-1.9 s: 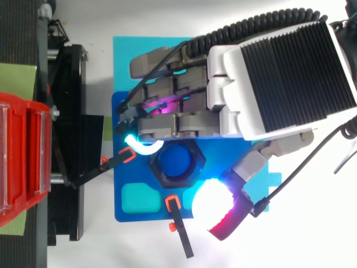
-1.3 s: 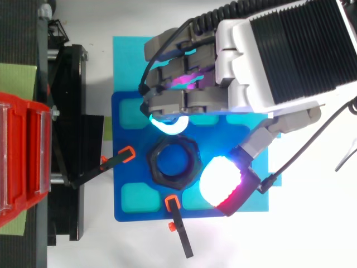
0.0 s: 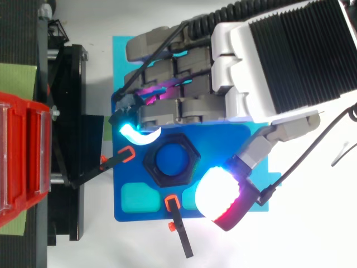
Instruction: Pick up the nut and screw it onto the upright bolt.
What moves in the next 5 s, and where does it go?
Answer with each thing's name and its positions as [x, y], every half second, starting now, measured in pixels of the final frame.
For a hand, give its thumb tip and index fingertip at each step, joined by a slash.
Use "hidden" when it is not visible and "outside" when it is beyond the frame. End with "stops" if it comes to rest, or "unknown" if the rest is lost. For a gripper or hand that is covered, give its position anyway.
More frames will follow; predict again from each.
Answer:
five-fingered robot hand: [207, 203]/[141, 135] [209, 210]/[144, 141] [211, 199]/[161, 132] [211, 188]/[183, 127] [212, 187]/[159, 123] [210, 200]/[140, 134] [207, 219]/[132, 155] [208, 221]/[134, 159] [210, 214]/[141, 151] [215, 192]/[163, 128] [217, 180]/[169, 119]

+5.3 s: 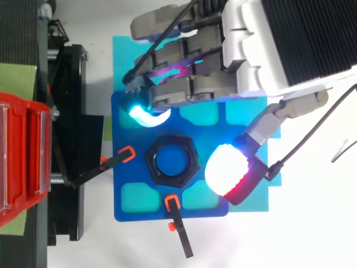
five-fingered robot hand: [216, 180]/[151, 117] [211, 209]/[133, 145] [209, 214]/[134, 152] [208, 219]/[135, 159] [208, 219]/[140, 160] [213, 197]/[158, 141] [217, 176]/[177, 122] [214, 182]/[160, 124] [209, 204]/[136, 141] [206, 227]/[131, 164] [207, 227]/[135, 166]

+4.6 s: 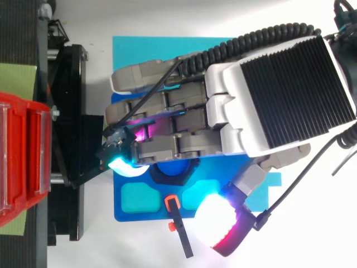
five-fingered robot hand: [206, 229]/[131, 167] [207, 226]/[137, 166] [209, 218]/[141, 157] [213, 189]/[162, 130] [218, 174]/[193, 120] [215, 182]/[153, 123] [212, 206]/[130, 148] [212, 223]/[123, 168] [213, 217]/[131, 164] [214, 206]/[142, 151] [215, 189]/[157, 132]

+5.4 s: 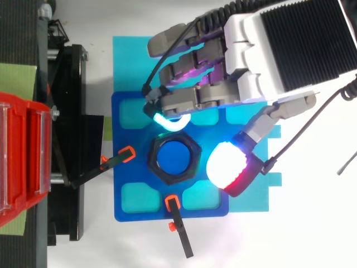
five-fingered robot hand: [217, 174]/[172, 121] [216, 175]/[159, 116] [210, 203]/[128, 143] [212, 215]/[130, 156] [214, 227]/[132, 170] [216, 219]/[139, 162] [216, 201]/[152, 143] [223, 181]/[170, 124] [229, 161]/[188, 104] [226, 179]/[146, 119] [217, 212]/[131, 152]

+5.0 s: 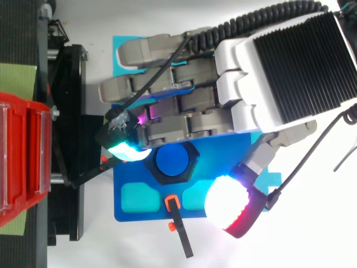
five-fingered robot hand: [217, 212]/[131, 152] [207, 207]/[129, 152] [208, 199]/[142, 144] [211, 177]/[167, 126] [215, 160]/[176, 110] [215, 169]/[143, 113] [207, 204]/[132, 146] [205, 215]/[137, 158] [207, 199]/[144, 142] [210, 187]/[144, 130] [213, 176]/[144, 119]

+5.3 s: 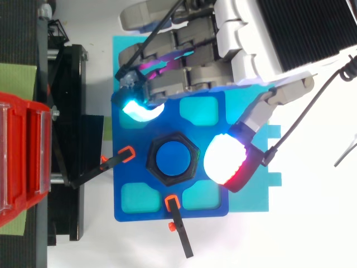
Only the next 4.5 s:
five-fingered robot hand: [215, 169]/[144, 112] [207, 205]/[132, 147] [208, 206]/[137, 149] [210, 207]/[141, 151] [213, 192]/[154, 134] [219, 176]/[180, 125] [218, 178]/[167, 126] [216, 185]/[144, 129] [206, 203]/[136, 147] [199, 209]/[132, 155]

